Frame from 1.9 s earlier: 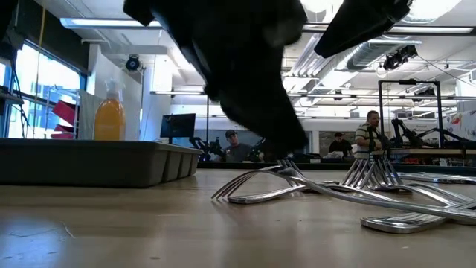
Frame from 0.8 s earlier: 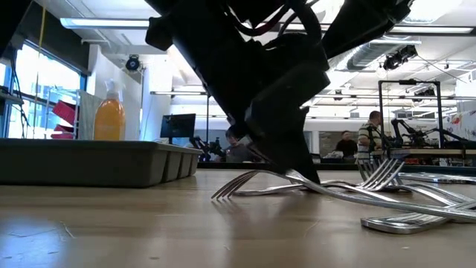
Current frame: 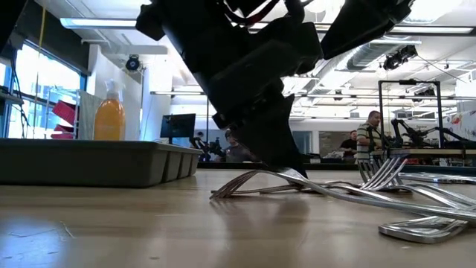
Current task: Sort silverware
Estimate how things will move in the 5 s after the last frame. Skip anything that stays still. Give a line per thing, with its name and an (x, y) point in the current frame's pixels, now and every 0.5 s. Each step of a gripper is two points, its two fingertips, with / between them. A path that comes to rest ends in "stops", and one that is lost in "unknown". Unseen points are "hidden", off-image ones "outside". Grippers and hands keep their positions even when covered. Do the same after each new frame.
silver fork: (311, 185) (314, 184) (271, 155) (160, 119) (100, 126) (101, 131) (95, 144) hidden hidden hidden hidden
robot's left gripper: (302, 181)/(304, 182) (299, 193)/(307, 197) (284, 157)/(284, 157) (152, 114)/(152, 114) (106, 115)/(106, 115) (106, 131)/(106, 131) (93, 158)/(92, 158) (105, 135)/(99, 137) (227, 75)/(223, 64) (288, 155)/(294, 151) (264, 193)/(271, 202)

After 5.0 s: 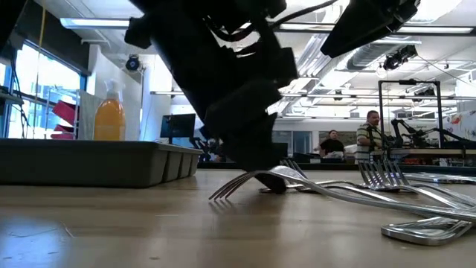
silver fork: (335, 186) (330, 184) (330, 186) (332, 186) (333, 184) (333, 183) (245, 145) (139, 102) (103, 130) hidden hidden
silver fork: (427, 188) (427, 188) (428, 188) (430, 188) (433, 188) (435, 188) (440, 190) (445, 191) stops
silver fork: (411, 190) (408, 190) (410, 190) (412, 191) (409, 192) (406, 193) (378, 196) (346, 199) stops
silver utensil with rounded handle: (442, 226) (440, 226) (440, 226) (442, 227) (446, 230) (450, 232) (455, 239) (460, 246) stops
robot's left gripper: (264, 193)/(271, 202) (285, 167)/(291, 172) (330, 163)/(340, 165) (332, 186)/(342, 187) (332, 176)/(342, 177) (332, 187)/(332, 187) (267, 109)/(267, 109) (137, 103)/(137, 103) (103, 130)/(103, 130) (110, 146)/(109, 146) (135, 119)/(131, 118)

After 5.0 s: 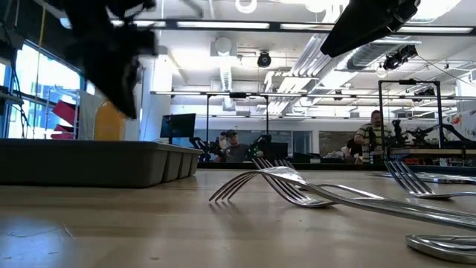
silver fork: (327, 186) (327, 186) (327, 186) (326, 186) (319, 185) (291, 140) (176, 98) (113, 127) hidden hidden hidden
silver fork: (346, 199) (346, 199) (346, 199) (346, 199) (342, 200) (336, 202) stops
robot's left gripper: (135, 119)/(131, 118) (179, 53)/(175, 46) (176, 74)/(171, 70) (179, 72)/(174, 68) (179, 73)/(174, 69) (168, 40)/(163, 35) outside outside outside outside outside
robot's right gripper: (323, 52)/(330, 55) (349, 70)/(340, 75) (330, 160)/(295, 143) (345, 186)/(312, 176) (324, 206)/(322, 206) (301, 143)/(301, 143) (162, 67)/(162, 67) (118, 134)/(118, 134) (133, 155)/(134, 155) (124, 123)/(135, 125) (235, 64)/(228, 74)

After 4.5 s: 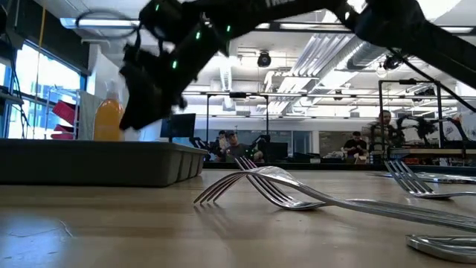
silver fork: (445, 191) (445, 191) (445, 191) (447, 192) (438, 182) (340, 125) (258, 75) (255, 76) (253, 77) (251, 76) (236, 83)
silver fork: (336, 202) (336, 202) (336, 202) (336, 202) (329, 203) (301, 208) stops
silver utensil with rounded handle: (460, 246) (460, 246) (460, 246) (460, 246) (456, 245) (443, 243) stops
robot's left gripper: outside outside outside outside outside outside (184, 1)/outside (228, 50)/(226, 45) (229, 66)/(228, 64) (228, 66)/(227, 65) (224, 72)/(223, 71)
robot's right gripper: (124, 123)/(135, 125) (235, 64)/(228, 74) (429, 133)/(401, 136) outside/(456, 187) outside/(469, 217) (343, 127)/(343, 127) (263, 82)/(263, 82) (261, 84)/(261, 84) (258, 82)/(258, 82) stops

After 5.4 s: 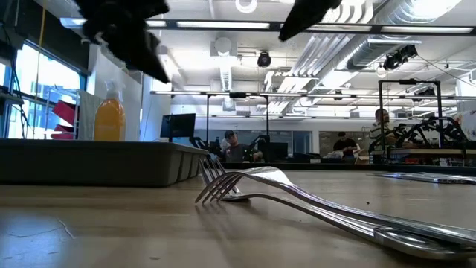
silver fork: (177, 97) (128, 111) (129, 127) hidden hidden hidden hidden hidden hidden hidden hidden
silver fork: (301, 208) (301, 208) (301, 208) (301, 208) (301, 208) (296, 206) (289, 202) (281, 198) (259, 194) (232, 191) (250, 189)
silver fork: (330, 205) (330, 205) (330, 205) (330, 205) (330, 205) (330, 205) (330, 206) (330, 206) (324, 207) (316, 208) (318, 208)
silver utensil with rounded handle: (443, 243) (443, 243) (443, 243) (443, 243) (443, 243) (438, 237) (432, 229) (426, 220) (425, 220) (425, 224) (425, 224)
robot's left gripper: (170, 81)/(169, 81) (114, 89)/(112, 88) (117, 123)/(115, 123) (114, 143)/(105, 141) (150, 88)/(138, 82) (159, 33)/(150, 19) (144, 25)/(130, 10) (139, 34)/(125, 22) (139, 35)/(124, 23) (135, 36)/(120, 22) (131, 29)/(117, 16)
robot's right gripper: (282, 35)/(281, 40) (288, 21)/(287, 27) (286, 20)/(285, 26) (287, 20)/(285, 26) (312, 31)/(303, 38) (324, 39)/(291, 37) (241, 155)/(207, 137) (242, 198)/(202, 186) (299, 200)/(274, 197) (286, 193)/(263, 191) (272, 196)/(271, 196)

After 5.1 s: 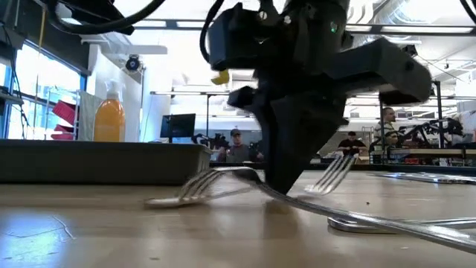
silver fork: (253, 189) (221, 134) (204, 111) (196, 108) (180, 113) (140, 139) hidden hidden hidden hidden hidden
silver fork: (318, 208) (224, 168) (198, 160) (218, 171) (234, 181) stops
silver utensil with rounded handle: (425, 224) (425, 223) (425, 223) (425, 223) (425, 223) (425, 223) (425, 223) (425, 223) (425, 223) (424, 220) (419, 215)
robot's left gripper: (131, 28)/(118, 14) outside outside outside outside outside outside outside outside outside outside
robot's right gripper: (274, 182)/(274, 182) (201, 99)/(201, 99) (283, 140)/(283, 140) (292, 130)/(292, 130) (177, 109)/(177, 109) (134, 142)/(134, 142) (130, 127)/(136, 127) outside/(229, 1) outside (447, 153)/(412, 159) outside

